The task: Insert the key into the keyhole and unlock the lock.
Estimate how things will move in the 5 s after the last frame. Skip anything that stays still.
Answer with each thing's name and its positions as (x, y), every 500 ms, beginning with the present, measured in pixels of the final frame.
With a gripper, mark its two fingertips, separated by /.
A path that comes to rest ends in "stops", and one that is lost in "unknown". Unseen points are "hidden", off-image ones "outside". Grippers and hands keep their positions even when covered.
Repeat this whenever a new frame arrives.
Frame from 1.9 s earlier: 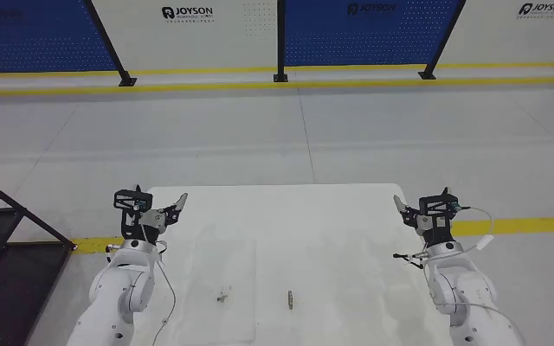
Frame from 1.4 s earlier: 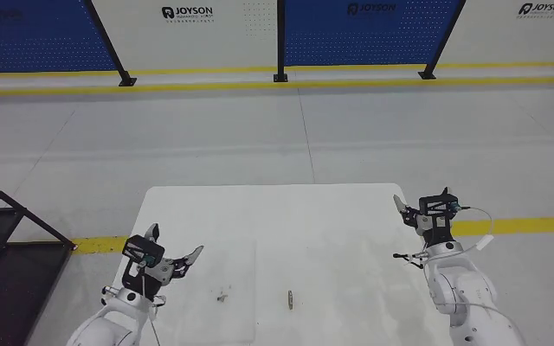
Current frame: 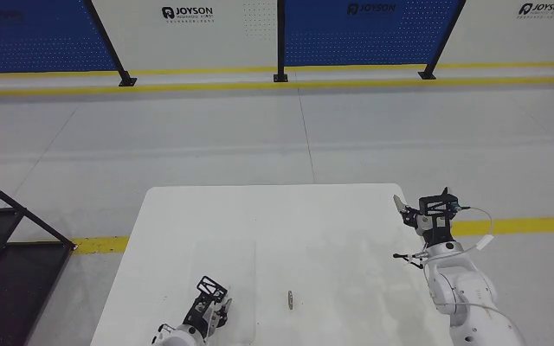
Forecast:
silver key: (222, 298) hidden hidden (213, 278) (207, 279) stops
robot's left gripper: (212, 288)/(235, 303) (221, 292)/(228, 297) (222, 293)/(222, 293) (221, 279)/(221, 280) (205, 279)/(206, 279) stops
robot's right gripper: (392, 198)/(448, 191) (392, 198)/(448, 191) (392, 198)/(448, 191) (392, 198)/(448, 191) (385, 205)/(439, 195) (317, 277)/(357, 245) (285, 311)/(318, 272) (276, 321)/(308, 282) (277, 312)/(294, 290) (282, 301)/(284, 299) (282, 290)/(283, 288)

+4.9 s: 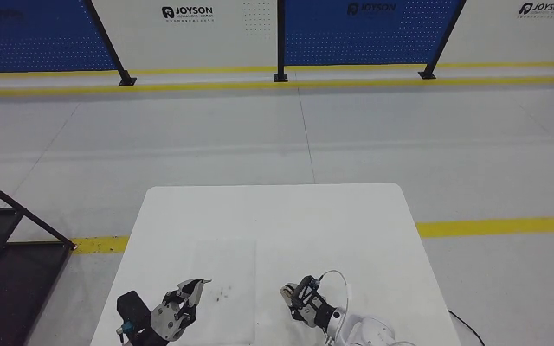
silver key: (204, 281) (210, 277) (215, 272) (220, 267) (223, 269) (226, 271) (241, 271) (246, 267) (246, 265) stops
brass padlock: (288, 292) (282, 281) (276, 270) (269, 259) stops
robot's left gripper: (203, 280)/(204, 280) (203, 280)/(204, 280) (207, 273)/(207, 273) (215, 264)/(216, 265) (216, 264)/(216, 265) (221, 268)/(221, 269) (235, 268)/(235, 268) (240, 265)/(240, 265) (239, 262)/(239, 262) stops
robot's right gripper: (282, 293)/(283, 291) (282, 290)/(284, 288) (276, 272)/(277, 270) (263, 257)/(263, 255) (263, 258)/(264, 256) (267, 250)/(267, 248) stops

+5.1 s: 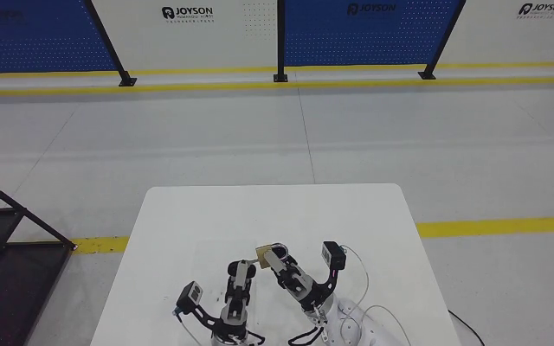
silver key: (248, 263) (252, 263) (258, 262) (258, 269) (259, 274) (259, 274) (259, 275) (260, 277) stops
brass padlock: (270, 255) (267, 257) (274, 256) (274, 263) (273, 267) stops
robot's left gripper: (243, 260)/(243, 261) (246, 260)/(246, 261) (243, 257)/(242, 291) (248, 265)/(249, 291) (253, 269)/(253, 278) (253, 273)/(253, 274) (253, 275)/(253, 276) (254, 280)/(255, 280) (244, 268)/(258, 295) (243, 269)/(247, 309) (257, 276)/(258, 286)
robot's right gripper: (264, 251)/(264, 250) (261, 253)/(261, 252) (267, 253)/(267, 252) (270, 263)/(270, 261) (266, 264)/(266, 262) (262, 266)/(262, 265) (262, 266)/(262, 264) (263, 265)/(264, 263) (265, 265)/(265, 263) (271, 270)/(271, 268) (265, 268)/(265, 266)

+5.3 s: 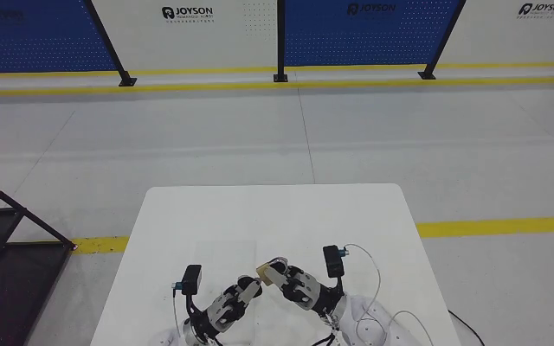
silver key: (261, 279) (261, 277) (261, 275) (261, 276) (261, 276) (261, 277) (261, 277) (262, 270) (235, 308) (231, 311) (235, 307)
brass padlock: (271, 271) (273, 271) (274, 271) (274, 270) (274, 270) (274, 270) (274, 269) (274, 262) (238, 297) (233, 300) (238, 296)
robot's left gripper: (259, 280)/(259, 283) (259, 279)/(259, 280) (260, 279)/(260, 279) (259, 277)/(260, 278) (259, 277)/(260, 278) (259, 278)/(259, 279) (258, 278)/(259, 279) (197, 259)/(227, 300) (144, 267)/(168, 301) stops
robot's right gripper: (264, 269)/(264, 267) (262, 271)/(262, 269) (263, 269)/(264, 267) (264, 269)/(264, 267) (263, 269)/(264, 267) (263, 269)/(264, 267) (264, 269)/(265, 267) (264, 262)/(265, 261) (228, 306)/(229, 305) (218, 312)/(231, 300) (218, 314)/(248, 283)

